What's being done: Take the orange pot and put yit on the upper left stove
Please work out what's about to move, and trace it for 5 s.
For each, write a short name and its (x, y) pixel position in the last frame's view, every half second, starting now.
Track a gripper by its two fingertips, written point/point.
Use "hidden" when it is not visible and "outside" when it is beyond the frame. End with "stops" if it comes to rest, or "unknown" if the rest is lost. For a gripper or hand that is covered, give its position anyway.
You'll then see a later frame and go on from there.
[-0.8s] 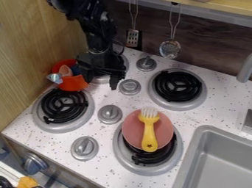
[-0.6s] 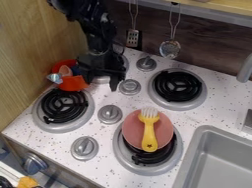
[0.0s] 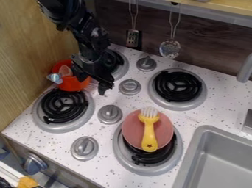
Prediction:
orange pot: (71, 75) (71, 75) (70, 75) (73, 75) (75, 76) (73, 78) (77, 76) (86, 69) (94, 62) (103, 56) (101, 55)
spoon with teal handle: (61, 74) (61, 74) (61, 74) (65, 74) (75, 76) (78, 83) (85, 81) (90, 73) (95, 66) (100, 59) (97, 57)
black robot gripper: (81, 82)/(102, 95) (75, 72)/(94, 86) (74, 70)/(93, 84) (77, 75)/(95, 89) (83, 82)/(93, 90) (84, 86)/(91, 92) (88, 85)/(94, 91) (95, 80)/(101, 85) (102, 74)/(108, 80) (110, 69)/(115, 74) (107, 67)/(112, 72)

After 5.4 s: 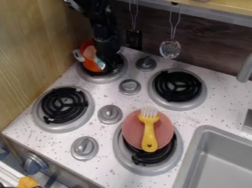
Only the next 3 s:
spoon with teal handle: (93, 57) (88, 56) (85, 56) (87, 55) (86, 56) (90, 56) (90, 56)
black robot gripper: (103, 66)/(108, 71) (97, 65)/(106, 73) (93, 61)/(107, 75) (85, 57)/(103, 73) (76, 54)/(97, 70) (94, 65)/(120, 77) (119, 66)/(146, 77)

